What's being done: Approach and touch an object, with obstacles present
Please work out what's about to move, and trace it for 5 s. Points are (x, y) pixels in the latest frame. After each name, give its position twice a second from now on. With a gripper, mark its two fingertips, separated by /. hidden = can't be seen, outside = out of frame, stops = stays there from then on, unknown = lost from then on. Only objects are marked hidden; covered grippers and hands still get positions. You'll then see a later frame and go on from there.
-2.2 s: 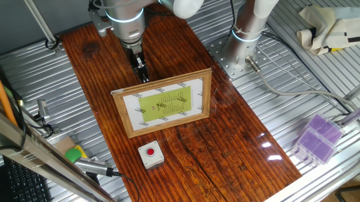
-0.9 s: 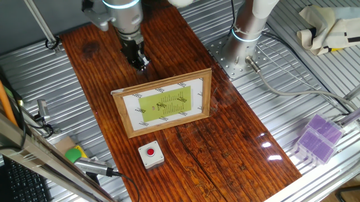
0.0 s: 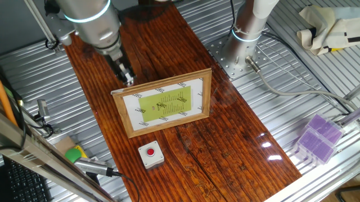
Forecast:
gripper: (129, 82)/(129, 82) (133, 95)/(133, 95) (133, 97)/(133, 97) (133, 96)/(133, 96) (133, 96)/(133, 96) (133, 96)/(133, 96) (133, 97)/(133, 97) (133, 101)/(133, 101) (133, 116)/(133, 116) (138, 129)/(138, 129) (139, 134)/(139, 134)

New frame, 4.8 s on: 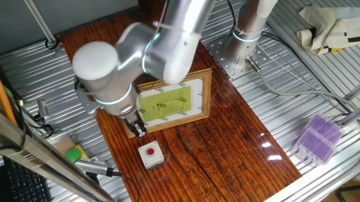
gripper: (140, 131)/(140, 131) (140, 137)/(140, 137) (140, 139)/(140, 139) (140, 139)/(140, 139) (140, 139)/(140, 139) (141, 139)/(141, 139) (142, 144)/(142, 144) stops

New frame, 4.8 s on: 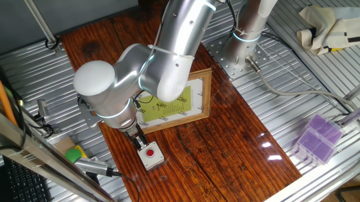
gripper: (143, 144)/(143, 144) (142, 141)/(142, 141) (141, 141)/(141, 141) (125, 138)/(125, 138) (114, 133)/(114, 133) (112, 129)/(112, 129) (111, 130)/(111, 130) (111, 130)/(111, 130) (109, 128)/(109, 128) (99, 120)/(99, 120) (99, 102)/(99, 102)

